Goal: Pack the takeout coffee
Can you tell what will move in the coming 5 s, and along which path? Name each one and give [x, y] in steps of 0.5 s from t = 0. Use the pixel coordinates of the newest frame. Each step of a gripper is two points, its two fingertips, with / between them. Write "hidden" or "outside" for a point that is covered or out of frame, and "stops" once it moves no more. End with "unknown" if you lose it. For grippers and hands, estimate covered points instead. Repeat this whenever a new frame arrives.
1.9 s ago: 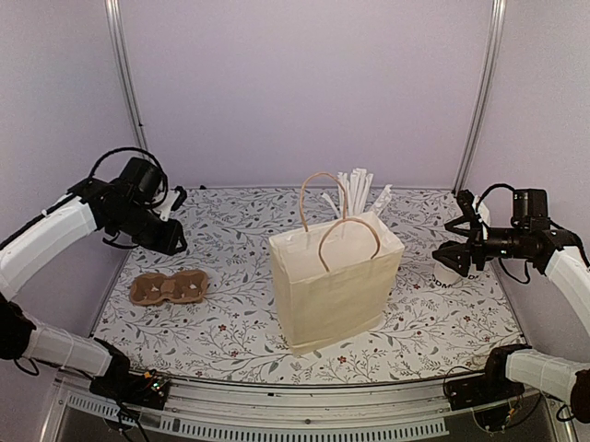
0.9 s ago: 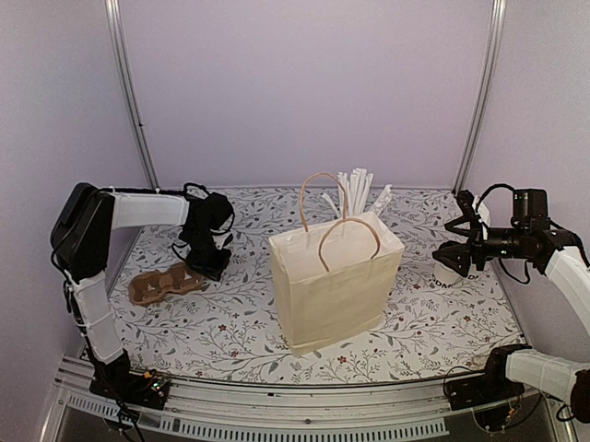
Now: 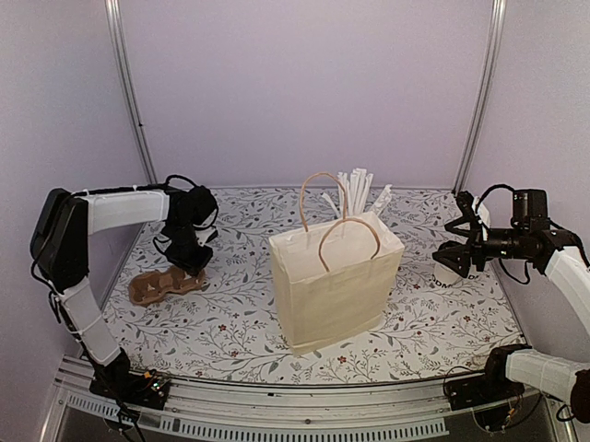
brown cardboard cup carrier: [167, 283] [181, 271] [180, 283] [184, 285] [192, 281] [201, 275] [202, 274] stops
robot's left gripper: [195, 274]/[195, 274] [218, 275]/[219, 276] [214, 263]/[215, 263] [212, 278]/[213, 278] [227, 257]/[232, 260] [198, 255]/[216, 264] [191, 259]/[210, 268] [196, 268]/[209, 275] [199, 269]/[211, 276] [202, 267]/[213, 273] [204, 265]/[215, 270]

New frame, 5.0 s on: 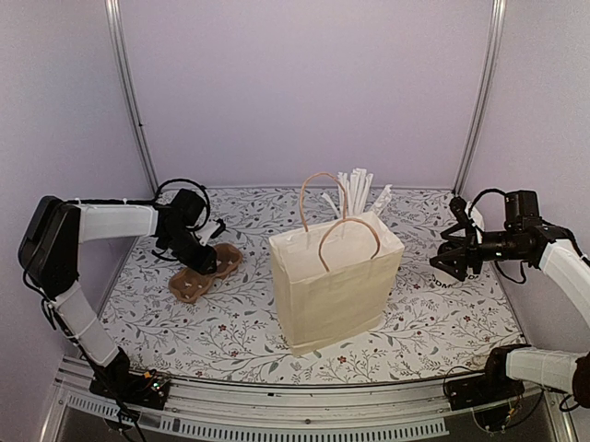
brown cardboard cup carrier: [205, 273] [204, 266] [204, 259] [220, 216] [259, 151] [319, 169] [348, 190] [343, 212] [332, 212] [327, 215] [317, 231]
cream paper bag with handles: [334, 281] [334, 281] [334, 281] [334, 281] [334, 281] [334, 281] [334, 281] [327, 283] [321, 286] [319, 286] [315, 288]
robot's left gripper: [204, 265]/[215, 270] [203, 265]/[214, 270] [204, 266]/[212, 270] [216, 215]/[225, 219] [241, 114]/[247, 117] [314, 153]/[318, 158] [345, 181]/[351, 186] [343, 204]/[351, 209] [329, 216]/[337, 221] [326, 205]/[334, 209] [323, 220]/[331, 223]
robot's right gripper: [431, 261]/[442, 236] [431, 261]/[442, 236] [431, 261]/[442, 236] [432, 260]/[443, 236] [438, 223]/[443, 192] [428, 275]/[434, 246] [428, 269]/[436, 238] [428, 268]/[437, 236] [428, 269]/[436, 237] [423, 249]/[412, 207] [382, 293]/[356, 249]

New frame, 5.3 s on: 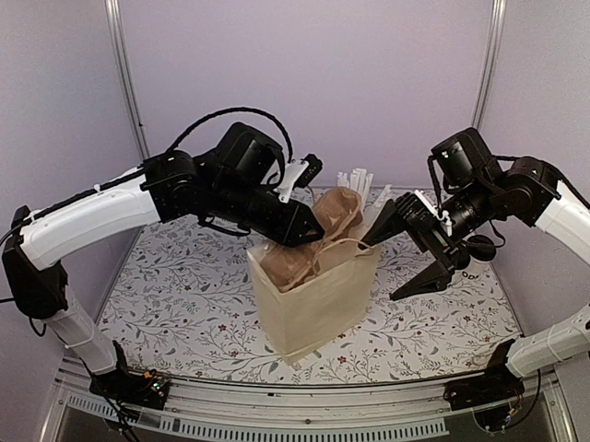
brown cardboard cup carrier: [312, 239] [298, 265] [289, 281] hidden hidden hidden hidden hidden hidden hidden hidden
cream paper bag with handles: [313, 289] [294, 296] [288, 296] [288, 296] [290, 295] [291, 293] [291, 292] stops
robot's left gripper: [313, 232]/[321, 235] [301, 261]/[311, 266] [286, 275]/[296, 280] [294, 292]/[303, 298] [294, 308]/[302, 314] [297, 314]/[304, 319] [301, 292]/[322, 305] [308, 236]/[332, 249] [236, 208]/[254, 220] [232, 237]/[259, 251] [248, 208]/[268, 216]
robot's right gripper: [392, 297]/[361, 247] [400, 281]/[378, 226] [401, 280]/[387, 232] [405, 284]/[393, 237] [404, 288]/[392, 241] [404, 289]/[392, 242] [405, 289]/[391, 243] [407, 287]/[398, 245] [420, 285]/[422, 249] [423, 279]/[422, 242] [366, 253]/[349, 215]

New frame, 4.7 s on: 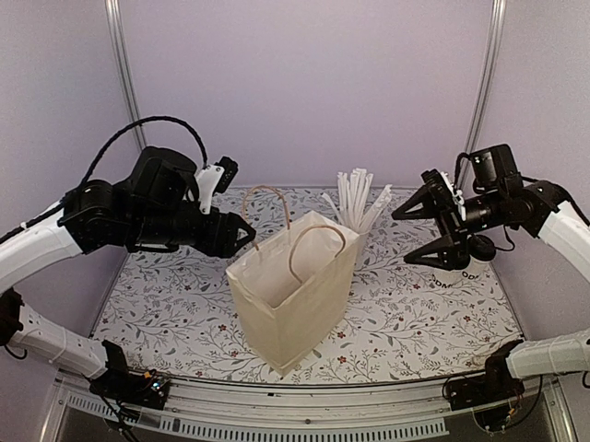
brown cardboard cup carrier: hidden hidden hidden hidden hidden hidden hidden hidden [314, 281] [322, 302] [328, 305]
cream paper bag with handles: [293, 289] [293, 289] [307, 256] [304, 256] [326, 271] [342, 283] [342, 283] [342, 283] [334, 274] [344, 315] [345, 323]
robot's left gripper: [230, 225]/[255, 235] [265, 206]/[270, 208] [276, 144]/[276, 144] [287, 144]/[287, 144] [266, 150]/[302, 166] [229, 173]/[257, 192] [286, 220]/[304, 239] [315, 212]/[322, 219] [330, 212]/[330, 212] [338, 284]/[338, 285] [340, 309]/[340, 309]
robot's right gripper: [406, 259]/[394, 217] [323, 259]/[318, 246] [306, 175]/[306, 175] [305, 175]/[305, 175] [318, 232]/[303, 191] [419, 227]/[412, 171] [424, 286]/[430, 247] [428, 273]/[436, 234] stops

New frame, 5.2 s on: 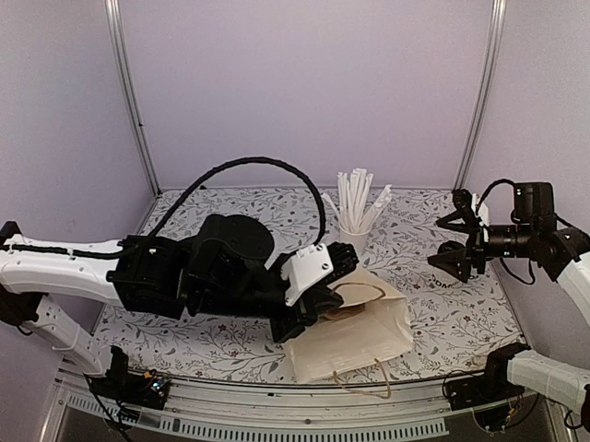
brown cardboard cup carrier: [330, 305] [319, 294] hidden hidden hidden hidden hidden hidden hidden hidden hidden
cream paper bag with handles: [345, 326] [327, 275] [314, 258] [313, 253] [315, 250] [323, 257] [334, 276] stops
robot's left gripper: [339, 299]/[339, 299] [301, 222]/[301, 223] [264, 188]/[287, 197] [280, 154]/[300, 164] [299, 165]/[300, 165] [290, 132]/[290, 132] [274, 153]/[299, 159] [227, 148]/[256, 164] [226, 179]/[247, 189] stops
robot's right gripper: [429, 259]/[439, 223] [434, 242]/[443, 211] [435, 245]/[436, 213] [378, 218]/[370, 187] [317, 224]/[317, 223] [322, 193]/[322, 193] [328, 224]/[315, 191] [442, 192]/[451, 161] [457, 248]/[472, 229] [458, 259]/[472, 240] [451, 251]/[464, 233]

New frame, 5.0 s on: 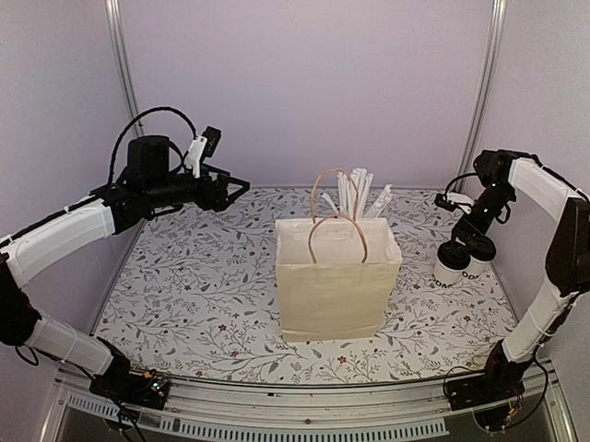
white coffee cup with black lid: [451, 263] [451, 264] [452, 265] [452, 266] [452, 268] [447, 231] [431, 168] [411, 170] [390, 199] [372, 227] [354, 254]
robot's left gripper: [229, 176]/[248, 186] [229, 176]/[248, 186] [229, 176]/[248, 186] [229, 176]/[248, 186] [230, 177]/[249, 187] [232, 179]/[250, 190] [253, 188]/[265, 201] [306, 185]/[315, 204] [324, 188]/[325, 188] [320, 198]/[320, 199] [305, 208]/[314, 213]
robot's right gripper: [451, 251]/[464, 233] [446, 257]/[457, 240] [448, 261]/[458, 246] [450, 262]/[459, 247] [450, 262]/[460, 247] [451, 236]/[460, 220] [450, 163]/[455, 138] [448, 167]/[444, 137] [411, 209]/[403, 177] [364, 232]/[358, 200] [354, 260]/[346, 224]

